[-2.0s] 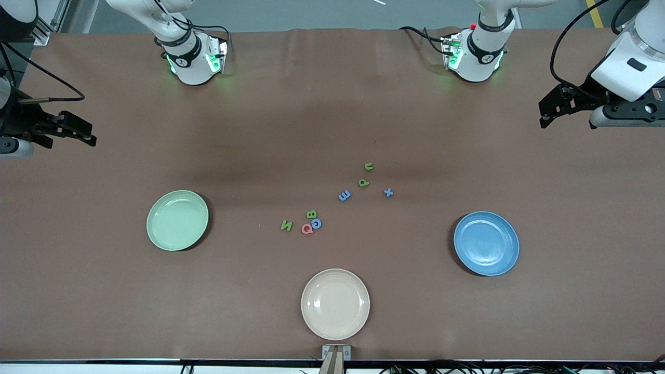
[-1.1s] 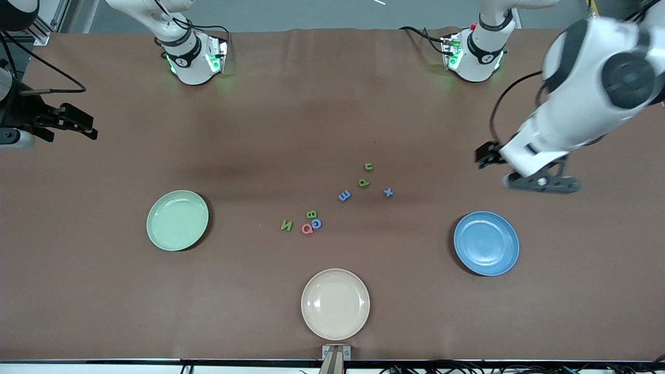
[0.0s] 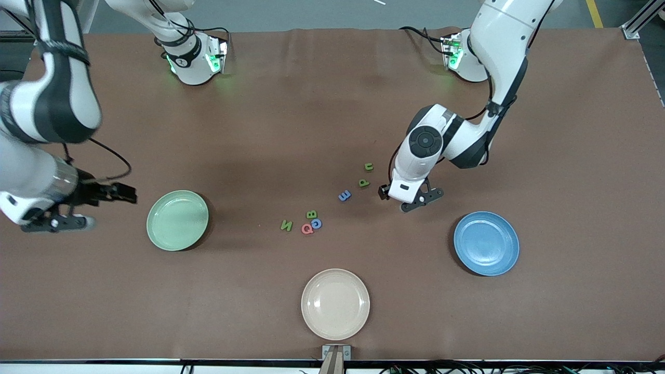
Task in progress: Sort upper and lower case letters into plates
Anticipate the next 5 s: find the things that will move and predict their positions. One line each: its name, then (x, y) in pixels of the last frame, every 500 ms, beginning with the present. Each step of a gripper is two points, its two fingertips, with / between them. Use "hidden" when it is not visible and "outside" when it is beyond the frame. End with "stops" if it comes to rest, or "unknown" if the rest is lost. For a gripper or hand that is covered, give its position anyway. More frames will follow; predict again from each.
green letter N: (287, 225) (287, 225) (287, 225) hidden hidden hidden hidden hidden hidden hidden (185, 213)
robot's left gripper: (388, 195)/(408, 185) (384, 196)/(401, 187) (381, 191)/(390, 186) (384, 194)/(391, 190) (392, 213)/(399, 209) (463, 238)/(471, 236) (486, 240)/(500, 238) (446, 242)/(473, 235) (389, 219)/(412, 207) (364, 198)/(383, 182) (357, 191)/(370, 172)
robot's right gripper: (101, 202)/(136, 200) (193, 219)/(222, 224) (252, 224)/(277, 230) (267, 224)/(290, 230) (270, 223)/(292, 229) (277, 226)/(287, 229) (237, 233)/(247, 235) (177, 224)/(187, 224) (174, 215)/(196, 214) (222, 213)/(249, 218) (276, 216)/(301, 226)

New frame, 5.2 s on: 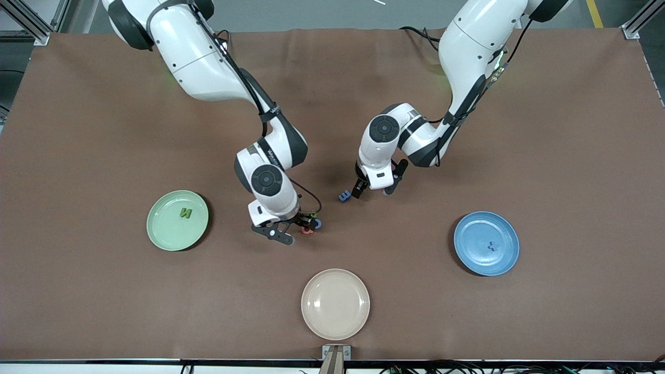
green letter B: (312, 214) hidden hidden hidden hidden hidden hidden (166, 216) hidden (166, 216) (166, 216)
robot's left gripper: (358, 191)/(370, 171) (361, 192)/(368, 172) (366, 190)/(369, 183) (383, 204)/(384, 202) (439, 231)/(440, 229) (481, 239)/(483, 237) (493, 249)/(504, 238) (481, 253)/(502, 233) (424, 229)/(446, 211) (373, 179)/(392, 168) (361, 158)/(379, 151)
robot's right gripper: (283, 218)/(308, 227) (295, 214)/(321, 219) (304, 211)/(325, 213) (305, 214)/(319, 213) (298, 217)/(308, 217) (227, 229)/(238, 228) (167, 216)/(177, 214) (153, 217)/(176, 211) (215, 217)/(243, 220) (268, 224)/(293, 234) (289, 224)/(311, 239)

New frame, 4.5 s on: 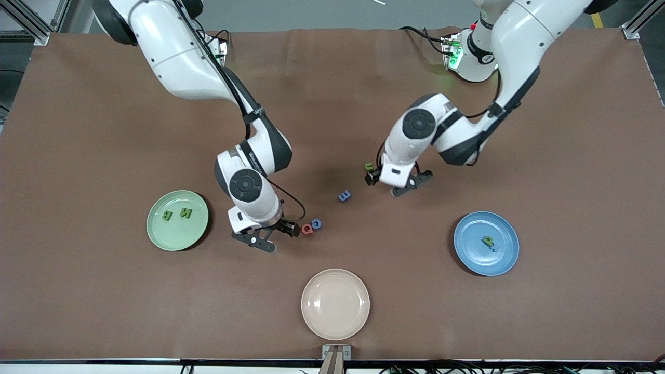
red letter Q: (306, 229) hidden hidden hidden hidden hidden hidden (194, 219) stops
green letter u: (368, 166) hidden hidden hidden hidden hidden hidden hidden hidden hidden (477, 240)
robot's left gripper: (375, 182)/(394, 171) (361, 158)/(380, 151) (360, 165)/(377, 159) (362, 169)/(375, 165) (364, 169)/(373, 166) (373, 175)/(379, 172) (420, 218)/(427, 214) (480, 240)/(487, 237) (467, 246)/(490, 232) (422, 237)/(443, 218) (372, 216)/(388, 198)
robot's right gripper: (266, 224)/(291, 233) (288, 225)/(310, 239) (297, 223)/(318, 235) (303, 228)/(313, 234) (260, 236)/(272, 240) (189, 226)/(202, 228) (185, 216)/(198, 217) (178, 216)/(205, 218) (231, 209)/(258, 217) (286, 209)/(311, 217) (303, 217)/(324, 222)

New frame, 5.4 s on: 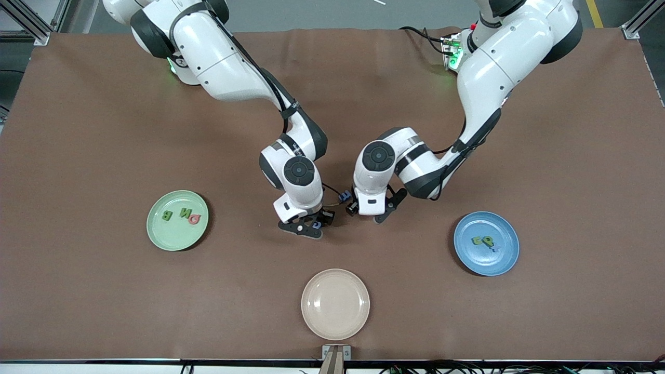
blue letter m: (344, 195) hidden hidden hidden hidden hidden hidden hidden hidden (484, 260) (484, 260)
robot's left gripper: (356, 209)/(369, 194) (344, 205)/(357, 190) (340, 204)/(352, 189) (337, 201)/(350, 187) (339, 200)/(351, 187) (340, 198)/(347, 190) (366, 228)/(373, 219) (439, 243)/(447, 235) (479, 240)/(491, 233) (497, 238)/(531, 226) (525, 200)/(568, 194)
robot's right gripper: (306, 219)/(323, 223) (310, 223)/(323, 226) (306, 227)/(316, 229) (234, 240)/(245, 241) (171, 232)/(181, 230) (166, 231)/(181, 228) (144, 225)/(174, 222) (106, 211)/(140, 210) (98, 207)/(133, 208) (101, 206)/(136, 207) (84, 194)/(121, 194)

